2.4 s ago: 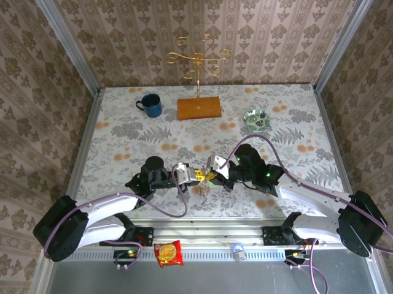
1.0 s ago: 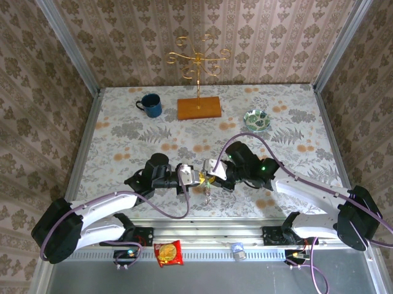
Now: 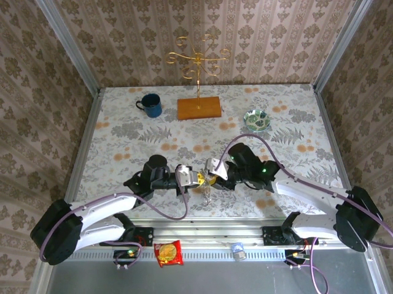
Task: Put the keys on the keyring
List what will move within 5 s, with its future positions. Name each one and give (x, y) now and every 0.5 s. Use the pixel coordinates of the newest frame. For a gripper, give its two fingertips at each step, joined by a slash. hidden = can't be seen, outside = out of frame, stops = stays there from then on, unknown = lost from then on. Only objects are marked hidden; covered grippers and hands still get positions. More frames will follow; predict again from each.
metal keyring disc: (206, 186) (207, 186) (207, 186) (206, 185) (206, 183) (194, 183) (195, 184) (199, 185) stops
key with green tag: (209, 181) (208, 180) (208, 179) (210, 178) (209, 177) (198, 178) hidden hidden hidden (217, 170) (218, 170)
robot's left gripper: (204, 179)/(204, 180) (205, 178)/(205, 178) (205, 177)/(205, 178) (204, 177)/(204, 177) (195, 163)/(200, 176) (150, 141)/(166, 149) (144, 143)/(161, 148) (147, 144)/(163, 150) (151, 145)/(166, 151) (161, 150)/(173, 156) (166, 155)/(177, 158)
robot's right gripper: (210, 182)/(211, 177) (210, 185)/(212, 178) (207, 179)/(207, 178) (209, 177)/(210, 176) (212, 175)/(212, 174) (194, 176)/(194, 175) (206, 172)/(206, 172) (217, 172)/(217, 171) (221, 170)/(221, 165) (214, 170)/(220, 167) (212, 194)/(216, 195)

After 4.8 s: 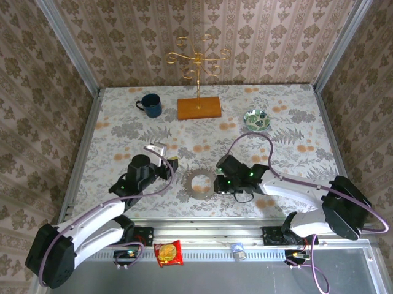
metal keyring disc: (201, 184) (201, 184) (201, 184) (201, 184) (201, 184) (201, 184) (205, 184) (210, 185) stops
robot's right gripper: (216, 188)/(220, 188) (212, 197)/(217, 198) (211, 197)/(216, 198) (209, 192)/(214, 193) (211, 196)/(216, 196) (211, 196)/(213, 196) (225, 190)/(225, 190) (227, 191)/(236, 191) (208, 198)/(214, 203) (203, 199)/(206, 204) (206, 202)/(207, 203)

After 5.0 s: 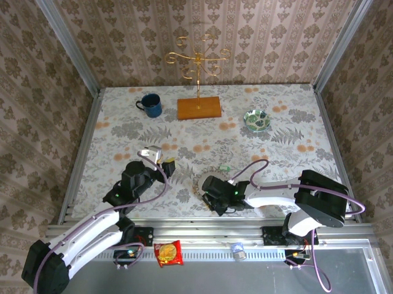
metal keyring disc: (212, 185) (213, 181) (209, 175) (207, 173) (194, 182) (196, 183) (196, 185) (197, 187) (198, 186) stops
key with green tag: (225, 168) hidden hidden (209, 186) (195, 197) (196, 186) (200, 189) (203, 191) stops
robot's left gripper: (163, 155)/(173, 159) (163, 155)/(173, 159) (164, 143)/(175, 149) (173, 146)/(178, 152) (190, 166)/(191, 172) (194, 173)/(194, 178) (195, 177)/(195, 178) (195, 178)/(195, 178) (195, 178)/(195, 178) (195, 176)/(195, 177) (193, 173)/(194, 180)
robot's right gripper: (206, 202)/(207, 203) (208, 193)/(208, 193) (213, 173)/(214, 173) (206, 164)/(206, 164) (198, 171)/(199, 171) (196, 175)/(196, 175) (196, 180)/(197, 173) (206, 186)/(207, 177) (200, 181)/(200, 175) (198, 178)/(199, 177) (200, 180)/(200, 180)

